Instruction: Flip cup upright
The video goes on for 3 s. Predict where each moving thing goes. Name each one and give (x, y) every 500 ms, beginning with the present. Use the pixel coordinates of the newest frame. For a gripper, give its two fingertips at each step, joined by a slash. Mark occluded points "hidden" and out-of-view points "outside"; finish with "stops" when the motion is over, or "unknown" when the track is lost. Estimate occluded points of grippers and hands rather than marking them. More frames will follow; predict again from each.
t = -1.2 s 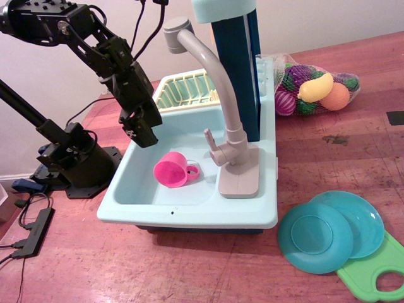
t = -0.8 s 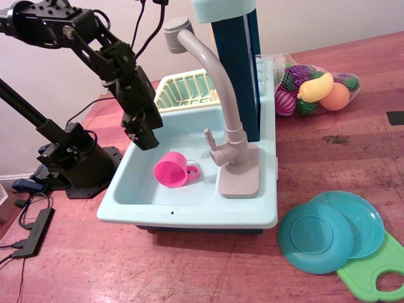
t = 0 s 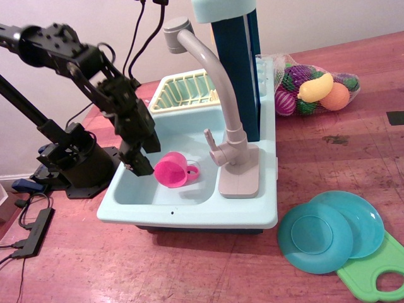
pink plastic cup: (174, 170) (175, 170) (176, 173) (177, 177) (169, 175) (164, 174) (164, 174)
black robot gripper: (147, 174)/(155, 150) (159, 174)/(165, 152) (174, 172)/(178, 154) (177, 168)/(180, 157) (170, 166)/(173, 157) (166, 158)/(169, 144) (162, 141)/(167, 122)

